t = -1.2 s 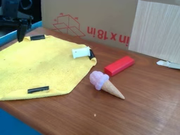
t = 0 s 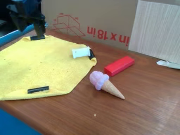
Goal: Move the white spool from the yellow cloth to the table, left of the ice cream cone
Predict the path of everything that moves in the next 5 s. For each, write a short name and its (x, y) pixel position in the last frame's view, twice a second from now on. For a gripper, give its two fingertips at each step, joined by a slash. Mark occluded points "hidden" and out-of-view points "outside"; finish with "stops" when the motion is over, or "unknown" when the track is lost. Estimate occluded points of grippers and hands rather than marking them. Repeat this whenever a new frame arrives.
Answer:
white spool: (81, 53) (81, 53) (81, 53) (81, 53) (81, 53) (81, 52) (80, 49) (77, 45) (74, 40) (64, 65) (64, 91)
black robot gripper: (22, 31)/(40, 37) (40, 31)/(53, 40) (53, 34)/(64, 43) (66, 38)/(75, 46) (71, 44)/(80, 53) (70, 49)/(78, 57) (67, 50)/(73, 56) (63, 47)/(69, 53) (58, 44)/(65, 50) (49, 70)/(54, 77) (50, 97)/(54, 104)

